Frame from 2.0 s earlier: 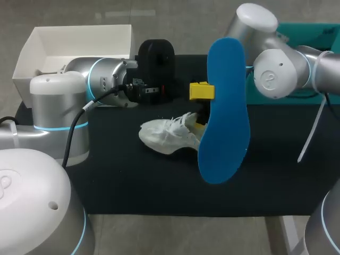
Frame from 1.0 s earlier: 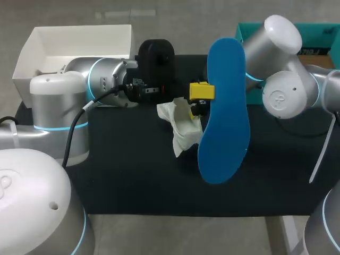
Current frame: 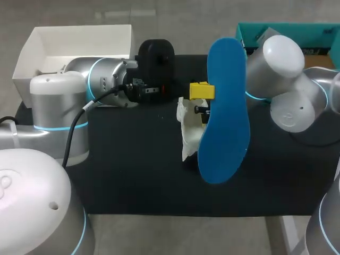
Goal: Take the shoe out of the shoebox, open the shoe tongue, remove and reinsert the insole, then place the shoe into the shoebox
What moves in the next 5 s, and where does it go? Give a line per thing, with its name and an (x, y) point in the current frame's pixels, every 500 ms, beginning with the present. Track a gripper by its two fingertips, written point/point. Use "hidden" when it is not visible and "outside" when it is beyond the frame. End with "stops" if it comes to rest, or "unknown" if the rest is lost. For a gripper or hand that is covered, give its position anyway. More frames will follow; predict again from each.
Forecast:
blue and black insole: (226, 113) (226, 113) (226, 113) (226, 113) (226, 114) (226, 115) (227, 116) (211, 103) (203, 91) (204, 87) (204, 90)
robot's left gripper: (214, 91)/(214, 91) (214, 91)/(214, 91) (214, 91)/(214, 91) (214, 91)/(214, 91) (214, 91)/(214, 91) (214, 91)/(214, 91) (217, 98)/(217, 98) (199, 95)/(199, 95) (195, 86)/(195, 86) (193, 81)/(193, 81) (193, 88)/(193, 88)
robot's right gripper: (202, 124)/(203, 125) (201, 128)/(208, 129) (193, 118)/(216, 121) (193, 111)/(215, 116) (198, 86)/(215, 102) (224, 63)/(228, 87) (230, 63)/(228, 87) stops

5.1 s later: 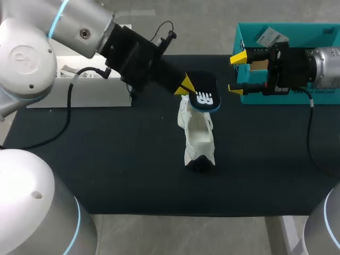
blue and black insole: (203, 91) (207, 95) (217, 94) (218, 92) (219, 91) (219, 90) (217, 93) (215, 98) (212, 100) stops
robot's left gripper: (193, 90)/(193, 90) (198, 96)/(198, 96) (211, 95)/(211, 95) (211, 94)/(211, 94) (213, 92)/(213, 92) (213, 96)/(213, 96) (213, 102)/(207, 106) (215, 76)/(185, 88) (219, 55)/(184, 62) (223, 51)/(187, 53) (225, 50)/(188, 52)
robot's right gripper: (230, 62)/(229, 86) (230, 62)/(228, 86) (228, 63)/(225, 87) (228, 62)/(226, 87) (226, 62)/(224, 84) (222, 70)/(221, 77) (221, 73)/(221, 74) (218, 79)/(218, 80) (215, 82)/(215, 84) stops

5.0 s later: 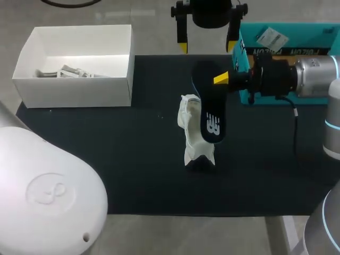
blue and black insole: (211, 100) (211, 101) (215, 101) (218, 98) (219, 91) (215, 90) (215, 88) (210, 89) (209, 89) (207, 92) (205, 96)
robot's left gripper: (225, 50)/(188, 52) (231, 44)/(194, 49) (216, 28)/(181, 42) (205, 22)/(177, 47) (202, 37)/(183, 61) (206, 54)/(202, 68) (199, 54)/(194, 78) (210, 67)/(206, 79) (206, 72)/(204, 78) (207, 77)/(206, 78) (204, 78)/(203, 79)
robot's right gripper: (214, 82)/(214, 83) (214, 82)/(214, 84) (218, 83)/(218, 84) (221, 80)/(221, 81) (223, 73)/(223, 75) (220, 71)/(220, 73) (223, 69)/(222, 70) (214, 70)/(214, 72) (214, 70)/(214, 72) (214, 71)/(213, 73) (223, 70)/(220, 90)

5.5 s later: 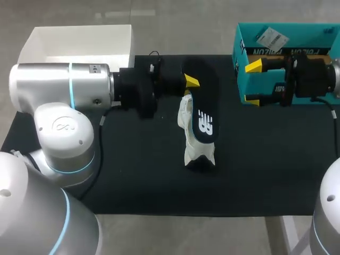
blue and black insole: (203, 100) (202, 101) (201, 102) (202, 101) (203, 101) (203, 101) (204, 110) (201, 118) (197, 127) (195, 126) (198, 131)
robot's left gripper: (198, 84)/(197, 85) (199, 89)/(199, 90) (197, 89)/(196, 90) (197, 88)/(196, 89) (198, 88)/(197, 89) (198, 88)/(197, 89) (198, 98)/(198, 99) (191, 112)/(191, 113) (187, 125)/(187, 126) (188, 121)/(187, 122) (195, 128)/(194, 129)
robot's right gripper: (245, 71)/(244, 97) (250, 85)/(255, 105) (288, 71)/(296, 93) (309, 67)/(318, 89) stops

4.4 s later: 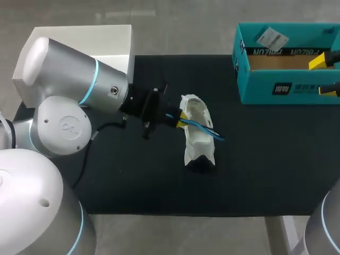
blue and black insole: (194, 125) (197, 131) (205, 133) (201, 133) (200, 134) (203, 133) (203, 135) (204, 133) (205, 130) (202, 136) (202, 132)
robot's left gripper: (187, 122)/(186, 123) (193, 127)/(192, 128) (203, 129)/(203, 130) (202, 130)/(202, 131) (197, 132)/(196, 133) (199, 130)/(199, 131) (200, 131)/(200, 132) (200, 129)/(200, 130) (200, 126)/(199, 127) (197, 133)/(197, 134) (197, 129)/(196, 130)

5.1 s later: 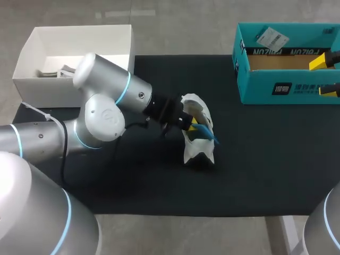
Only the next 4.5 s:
blue and black insole: (201, 132) (202, 131) (203, 131) (203, 130) (202, 129) (201, 129) (201, 128) (200, 127) stops
robot's left gripper: (197, 128)/(197, 129) (202, 123)/(200, 128) (202, 129)/(201, 132) (200, 128)/(200, 128) (203, 123)/(200, 129) (201, 132)/(200, 132) (199, 127)/(199, 127) (204, 125)/(199, 135) (199, 136)/(199, 136) (198, 129)/(198, 130)

